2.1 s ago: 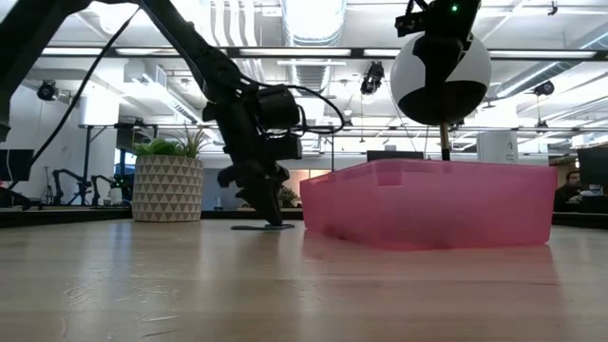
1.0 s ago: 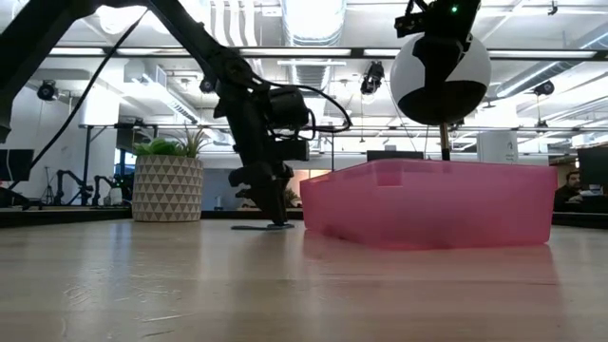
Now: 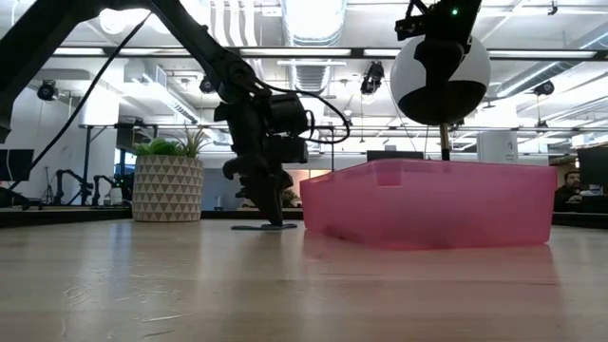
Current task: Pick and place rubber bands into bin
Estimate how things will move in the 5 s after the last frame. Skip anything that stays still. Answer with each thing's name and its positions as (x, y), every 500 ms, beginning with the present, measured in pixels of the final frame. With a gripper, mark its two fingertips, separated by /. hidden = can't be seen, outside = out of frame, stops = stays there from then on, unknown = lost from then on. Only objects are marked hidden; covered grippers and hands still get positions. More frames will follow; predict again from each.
blue rubber band: (265, 227) (254, 228) (254, 228) (254, 228) (253, 228) (249, 229) (248, 231) (245, 233) (241, 234) (238, 235) (236, 236)
robot's left gripper: (266, 253)/(266, 253) (262, 216)/(262, 216) (264, 224)/(264, 224) (265, 212)/(262, 212) (269, 224)/(263, 228) (257, 234)/(251, 232) (249, 239)/(241, 231) (256, 250)/(249, 249) (229, 269)/(218, 265) (222, 293)/(213, 297) (215, 299)/(211, 302)
robot's right gripper: (428, 101)/(433, 95) (429, 101)/(432, 95) (431, 103)/(434, 97) (434, 108)/(436, 101) (436, 108)/(434, 101) (428, 107)/(426, 100) (426, 108)/(424, 101) (425, 109)/(423, 101) (424, 109)/(422, 102) (421, 109)/(419, 101) (419, 108)/(418, 101)

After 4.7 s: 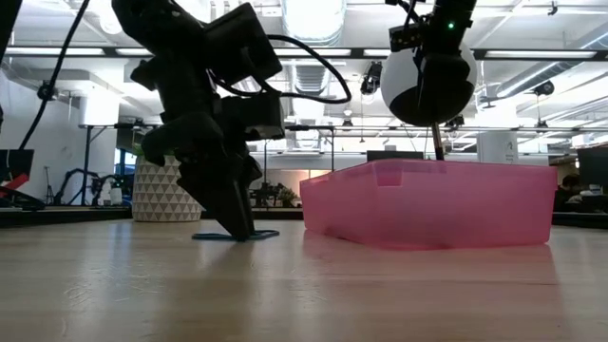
blue rubber band: (237, 236) (237, 236) (253, 234) (283, 159) hidden hidden hidden hidden hidden hidden hidden
white and black globe lamp: (429, 91) (431, 91) (430, 91) (437, 91) (443, 90) (447, 88) stops
robot's left gripper: (217, 296)/(211, 300) (213, 303)/(211, 304) (252, 273)/(252, 273) (294, 159)/(294, 159) (354, 51)/(354, 51) (380, 164)/(381, 164) (348, 72)/(351, 74) (295, 51)/(298, 46) (235, 9)/outside outside outside
robot's right gripper: (421, 108)/(418, 101) (418, 108)/(417, 101) (414, 106)/(414, 100) (413, 106)/(415, 100) (421, 107)/(426, 102) (432, 109)/(438, 103) (420, 105)/(424, 100) (393, 87)/(397, 92) (405, 53)/(421, 72) outside outside

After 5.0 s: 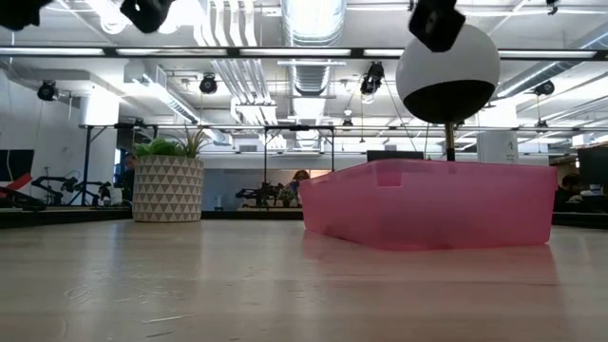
robot's left gripper: outside outside (142, 28)/outside (150, 95)/(133, 71) (152, 110)/(137, 88) (152, 122)/(138, 101) (152, 122)/(137, 101) (157, 87)/(145, 65) stops
robot's right gripper: outside outside/(457, 11) (491, 25)/(474, 53) (495, 94)/(481, 116) (494, 109)/(481, 130) (494, 108)/(481, 129) (490, 94)/(477, 116) (483, 68)/(472, 91) stops

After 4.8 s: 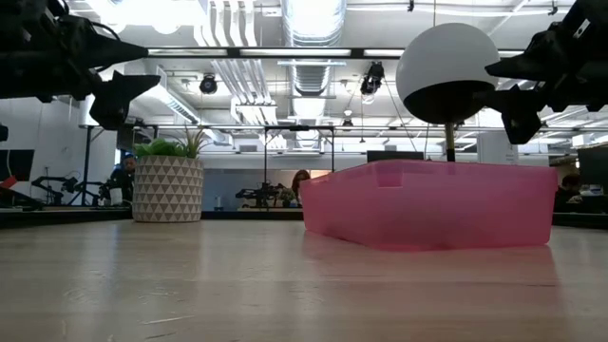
robot's left gripper: (159, 86)/(147, 64) (159, 86)/(147, 64) (158, 86)/(147, 64) (158, 86)/(147, 64) (161, 89)/(152, 68) (163, 102)/(158, 96) (157, 99)/(143, 88) (159, 91)/(144, 82) stops
robot's right gripper: (482, 73)/(471, 96) (482, 73)/(471, 96) (489, 77)/(473, 88) (498, 70)/(478, 83) stops

